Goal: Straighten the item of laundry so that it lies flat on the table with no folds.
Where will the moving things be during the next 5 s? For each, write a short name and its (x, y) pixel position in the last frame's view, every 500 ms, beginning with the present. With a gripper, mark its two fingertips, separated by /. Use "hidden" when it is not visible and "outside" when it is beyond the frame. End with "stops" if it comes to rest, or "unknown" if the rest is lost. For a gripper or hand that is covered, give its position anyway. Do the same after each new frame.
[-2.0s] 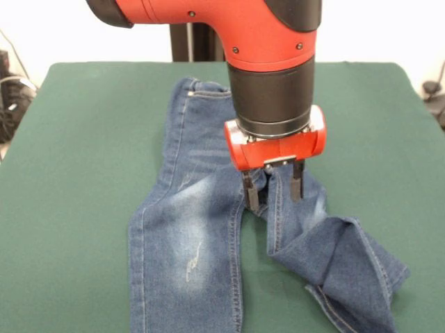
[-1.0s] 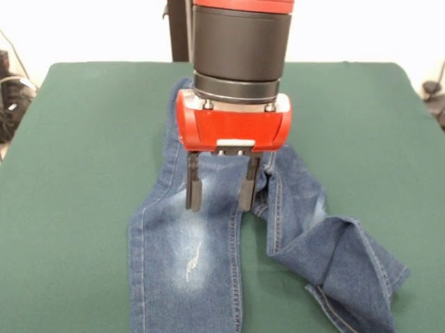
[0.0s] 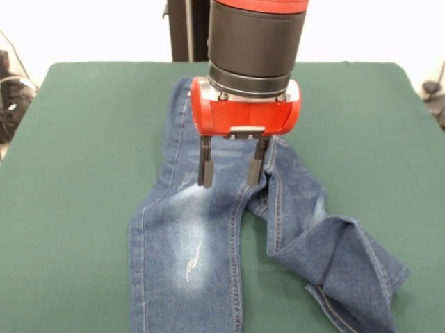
gripper: (249, 186)/(214, 187) (250, 179)/(217, 181) (254, 178)/(222, 180) (255, 173)/(223, 175) (249, 167)/(218, 169) (278, 165)/(247, 168) (314, 150)/(284, 154) (308, 149)/(278, 151) (297, 147)/(269, 149) (283, 134)/(256, 135) (279, 118)/(253, 119)

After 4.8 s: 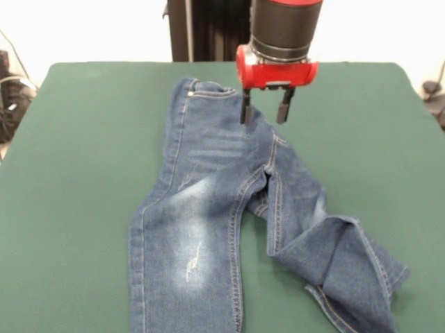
blue jeans: (243, 226) (243, 226) (243, 226) (243, 227) (243, 227) (243, 227) (242, 225) (241, 216) (239, 208) (238, 202) (238, 190)
gripper: (279, 124)/(253, 125) (275, 110)/(250, 111) (261, 105)/(237, 106) (248, 111)/(226, 112) (245, 118)/(224, 119) (234, 120)/(234, 120) (231, 115)/(231, 115) (213, 94)/(213, 94) (205, 83)/(205, 83) (208, 79)/(208, 79) (205, 67)/(205, 67)

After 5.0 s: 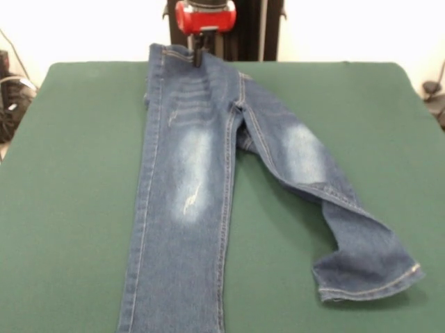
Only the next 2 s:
blue jeans: (238, 190) (236, 182) stops
gripper: (205, 67)/(205, 67) (218, 58)/(199, 60) (220, 57)/(202, 59) (216, 45)/(196, 47) (221, 34)/(200, 35)

